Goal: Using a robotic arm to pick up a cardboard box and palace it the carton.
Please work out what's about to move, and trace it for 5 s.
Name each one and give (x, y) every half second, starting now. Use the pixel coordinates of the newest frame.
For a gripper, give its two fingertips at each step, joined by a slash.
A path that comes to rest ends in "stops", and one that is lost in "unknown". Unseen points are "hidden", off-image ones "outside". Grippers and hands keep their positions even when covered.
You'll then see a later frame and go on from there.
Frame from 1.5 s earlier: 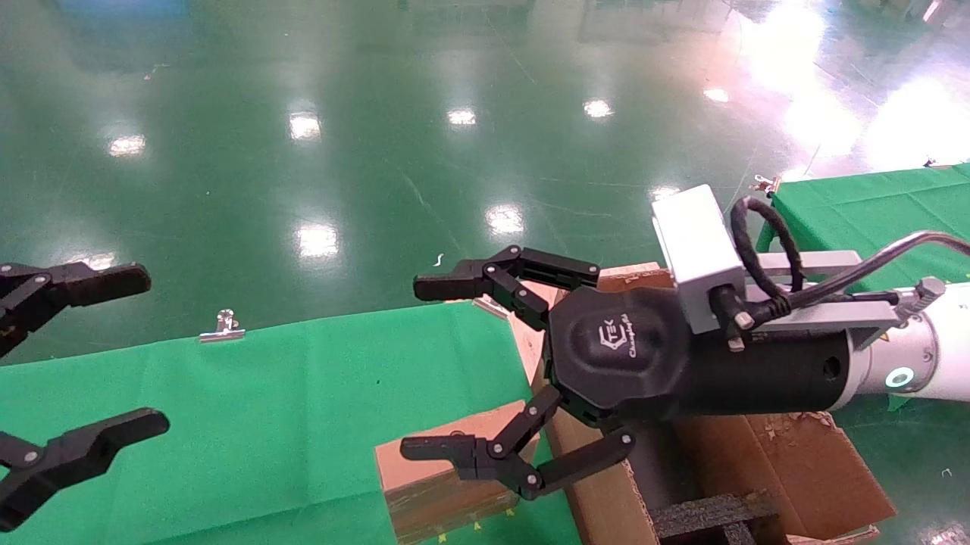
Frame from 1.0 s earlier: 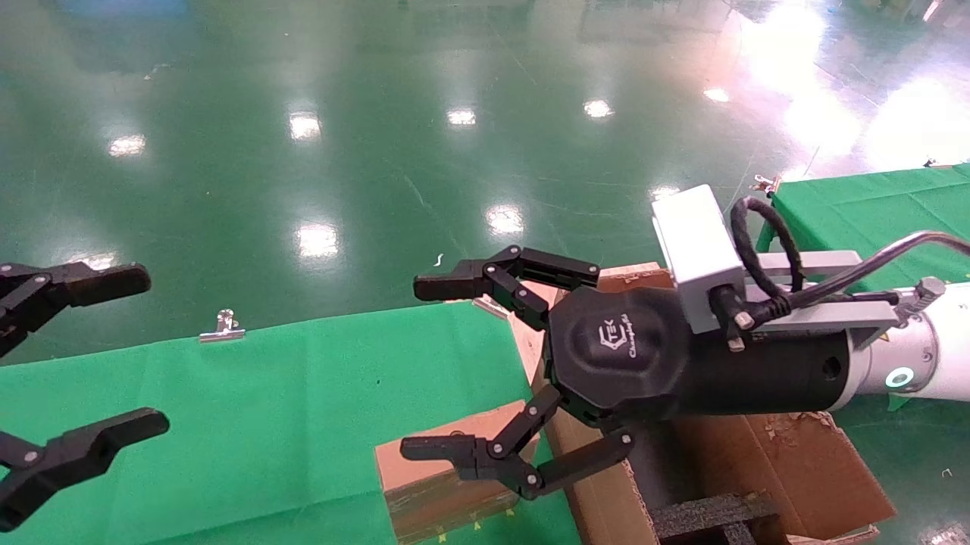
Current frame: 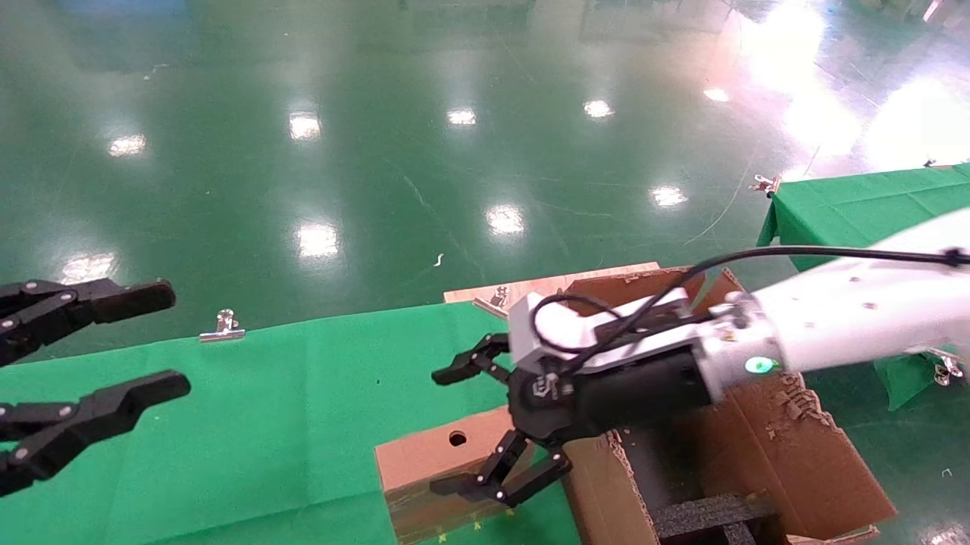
small brown cardboard box: (455, 472) (455, 472) (455, 472) (455, 472) (455, 472) (457, 472) (503, 427) (577, 350) (652, 274) (685, 293) (709, 336)
robot's left gripper: (92, 395)/(75, 297) (104, 362)/(95, 319) (105, 344)/(102, 334) (105, 344)/(102, 333) (104, 363)/(95, 317) (91, 396)/(74, 297) (78, 415)/(57, 287) stops
robot's right gripper: (439, 466)/(439, 377) (453, 476)/(444, 400) (475, 472)/(452, 405) (479, 475)/(453, 411) (473, 472)/(452, 417) (463, 460)/(453, 431) (452, 366)/(449, 350) (494, 226)/(492, 210) (628, 211)/(629, 198) (748, 295)/(750, 284) (754, 346)/(755, 335)

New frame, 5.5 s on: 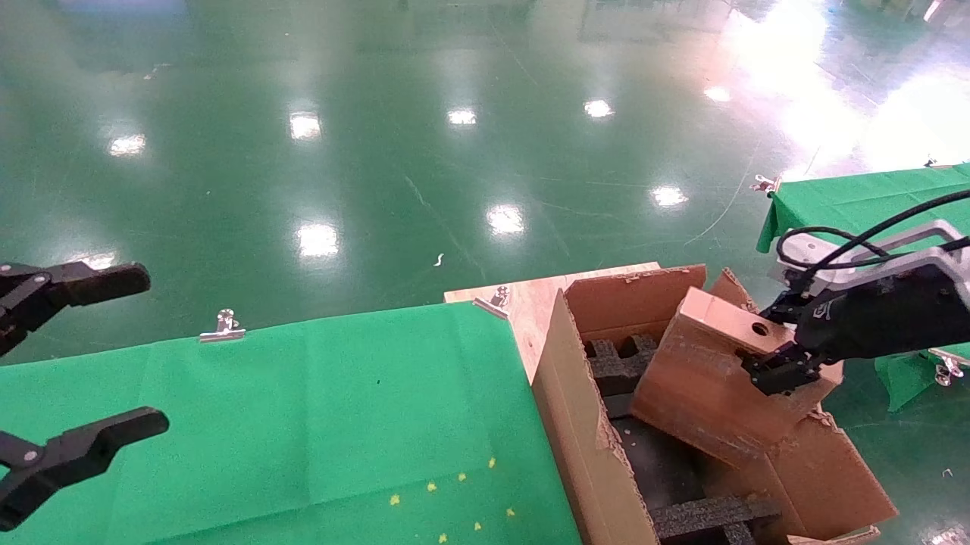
small brown cardboard box: (732, 378) (765, 387) (774, 393) (766, 399) (755, 405) (744, 412) (735, 419) (726, 427) (722, 433) (718, 435) (712, 442)
robot's right gripper: (748, 346)/(751, 338) (769, 357)/(776, 351) (782, 366)/(790, 363) (776, 372)/(784, 370) (765, 383)/(773, 380) (745, 392)/(753, 389) (729, 403)/(736, 400) (718, 418)/(724, 416) (712, 427)/(719, 424) (711, 423)/(723, 417) (703, 401)/(732, 387)

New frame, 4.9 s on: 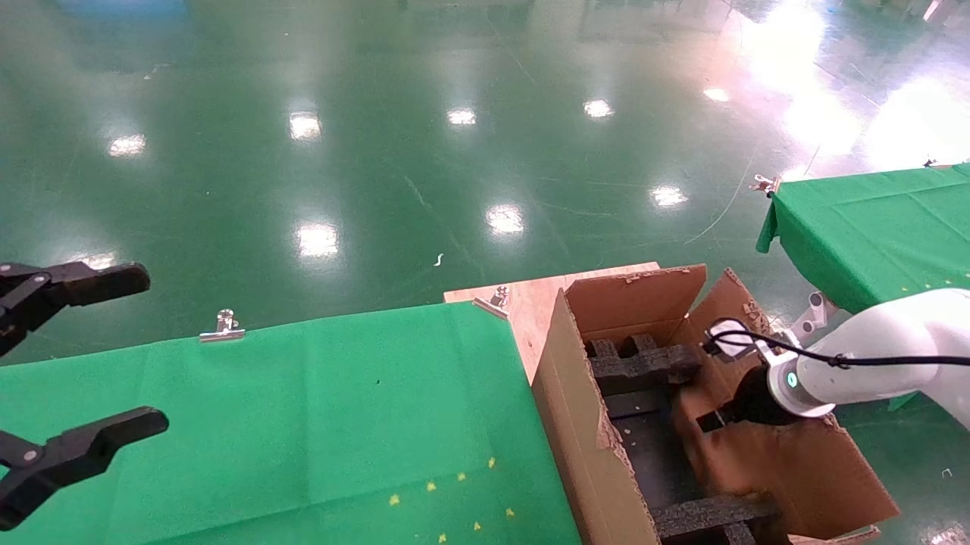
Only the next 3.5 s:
robot's right gripper: (706, 411)/(732, 399) (667, 325)/(707, 304) (566, 249)/(611, 222) (543, 252)/(588, 224) (496, 297)/(533, 258) (447, 344)/(476, 288) (417, 385)/(435, 301) (422, 415)/(428, 295)

